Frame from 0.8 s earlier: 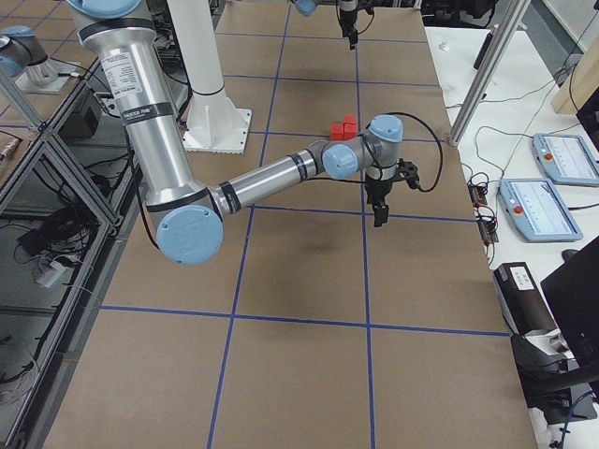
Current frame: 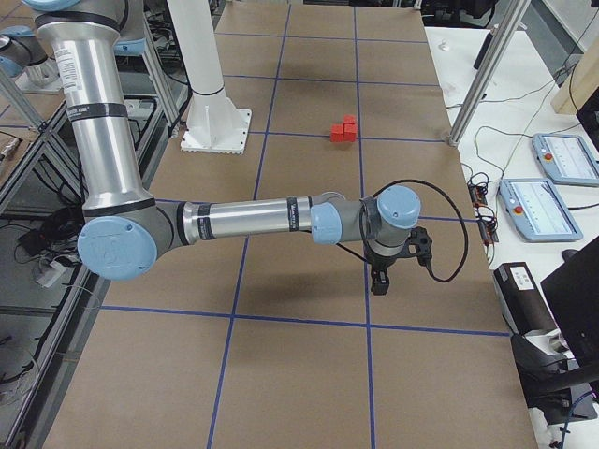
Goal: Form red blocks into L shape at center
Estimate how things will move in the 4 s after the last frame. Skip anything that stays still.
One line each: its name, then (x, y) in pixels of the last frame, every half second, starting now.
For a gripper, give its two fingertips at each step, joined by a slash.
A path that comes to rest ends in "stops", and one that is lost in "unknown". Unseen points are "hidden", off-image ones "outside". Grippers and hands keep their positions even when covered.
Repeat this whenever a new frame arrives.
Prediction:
robot's right gripper: (371, 256)/(375, 287) (351, 276)/(352, 310) (334, 273)/(332, 307) (333, 273)/(330, 306) (333, 273)/(330, 307) (333, 272)/(331, 306) stops

